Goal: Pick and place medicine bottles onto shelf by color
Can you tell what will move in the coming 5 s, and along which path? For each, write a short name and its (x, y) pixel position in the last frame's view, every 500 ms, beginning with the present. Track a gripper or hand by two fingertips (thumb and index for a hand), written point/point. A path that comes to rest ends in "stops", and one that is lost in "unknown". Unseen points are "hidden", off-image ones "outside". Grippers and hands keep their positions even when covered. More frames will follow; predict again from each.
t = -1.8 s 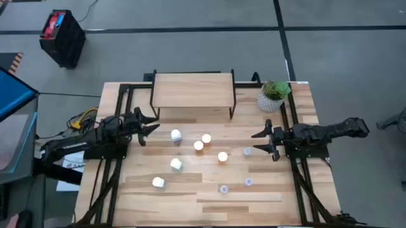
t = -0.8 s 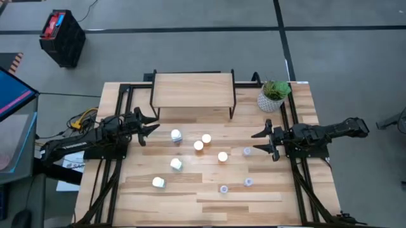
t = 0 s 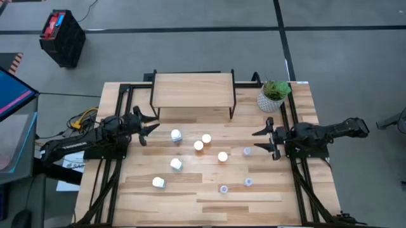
robot's right gripper: (253, 144)/(252, 134) (257, 124)/(258, 115) (258, 125)/(260, 116) (250, 136)/(252, 127) (244, 140)/(247, 130) (247, 154)/(245, 143) (247, 157)/(246, 146) (247, 157)/(246, 147) (245, 155)/(244, 149) (235, 148)/(234, 142) (216, 87)/(217, 81)

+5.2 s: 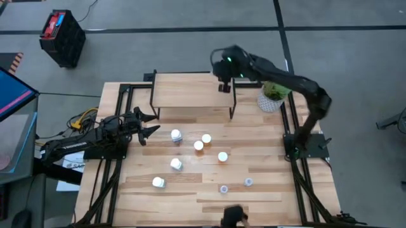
human hand: (240, 227)/(244, 219) (243, 221)/(245, 209) (241, 219)/(244, 206) (240, 217)/(244, 203) outside outside outside outside outside outside outside
robot's right gripper: (214, 75)/(215, 70) (220, 81)/(221, 76) (220, 83)/(221, 77) (218, 83)/(219, 74) (224, 85)/(225, 75) (236, 116)/(237, 106) (251, 154)/(253, 142) (255, 173)/(256, 161) (249, 182)/(251, 171) (247, 188)/(249, 177) (246, 183)/(247, 178)

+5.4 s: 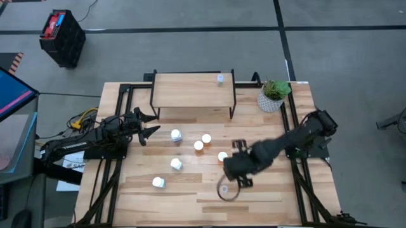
robot's right gripper: (235, 167)/(234, 161) (222, 108)/(222, 103) (223, 94)/(224, 89) (221, 93)/(222, 88) (221, 92)/(222, 87) (220, 94)/(221, 84) (223, 93)/(225, 83) (227, 130)/(229, 120) (230, 171)/(230, 159) (224, 185)/(226, 173) (223, 189)/(224, 177)

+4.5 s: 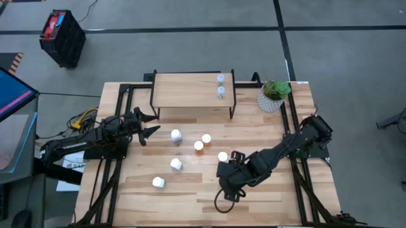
robot's right gripper: (224, 185)/(227, 173) (223, 188)/(224, 176) (224, 196)/(225, 184) (222, 196)/(223, 184) (221, 194)/(222, 186) (218, 192)/(218, 187) (212, 154)/(212, 148) (219, 113)/(220, 107) (221, 100)/(222, 96) (220, 102)/(221, 97) (221, 97)/(223, 92)

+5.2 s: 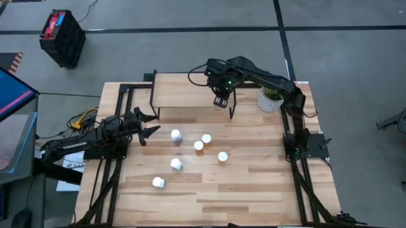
white bottle with blue label: (176, 136) (176, 136) (176, 136) (176, 136) (176, 136) (176, 136) (176, 136) (176, 136) (176, 136) (177, 133) (177, 127)
robot's left gripper: (158, 117)/(160, 126) (158, 117)/(160, 126) (158, 117)/(160, 126) (158, 117)/(160, 125) (158, 118)/(158, 127) (155, 113)/(157, 122) (165, 117)/(167, 127) (173, 127)/(174, 137) (175, 129)/(177, 138) (177, 131)/(179, 139) (180, 127)/(181, 133)
robot's right gripper: (221, 97)/(223, 92) (220, 98)/(224, 89) (221, 98)/(224, 89) (225, 110)/(224, 99) (232, 108)/(232, 97) (242, 122)/(243, 113) (231, 140)/(230, 130) (231, 143)/(231, 134) stops

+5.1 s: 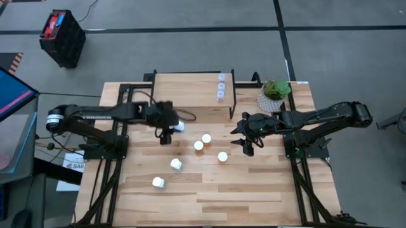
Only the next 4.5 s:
white bottle with blue label: (178, 126) (166, 77) (168, 76) (167, 76) (167, 81) stops
robot's left gripper: (180, 122)/(180, 128) (167, 73)/(169, 80) (169, 73)/(169, 79) (168, 74)/(168, 80) (168, 77)/(168, 83) (169, 77)/(170, 86) (174, 69)/(175, 79) (168, 102)/(167, 110) (157, 139)/(153, 148) (158, 156)/(155, 167)
robot's right gripper: (230, 143)/(231, 134) (231, 144)/(231, 135) (231, 146)/(231, 136) (231, 146)/(231, 136) (231, 146)/(231, 136) (231, 146)/(231, 136) (231, 146)/(231, 136) (231, 146)/(231, 136) (231, 149)/(232, 141) (234, 159)/(234, 150)

